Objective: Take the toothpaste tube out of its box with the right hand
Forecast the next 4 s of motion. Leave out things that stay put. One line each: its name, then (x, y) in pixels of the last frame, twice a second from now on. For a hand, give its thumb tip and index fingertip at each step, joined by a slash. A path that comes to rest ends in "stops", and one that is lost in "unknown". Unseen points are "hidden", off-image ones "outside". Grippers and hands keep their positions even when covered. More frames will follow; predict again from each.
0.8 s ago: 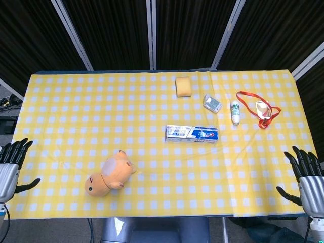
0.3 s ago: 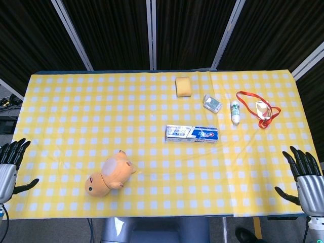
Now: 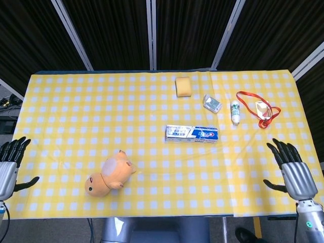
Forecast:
blue and white toothpaste box: (192, 134) (192, 134) (192, 134) (189, 132) (194, 127) (211, 118) (225, 112) (217, 134) (200, 145)
right robot hand: (264, 180)/(267, 143) (223, 148)/(218, 116) (204, 145)/(197, 122) (199, 142)/(192, 123) (201, 136)/(192, 120) (216, 127)/(202, 117) (230, 121)/(214, 113) (231, 143)/(225, 125) (223, 159)/(213, 128)

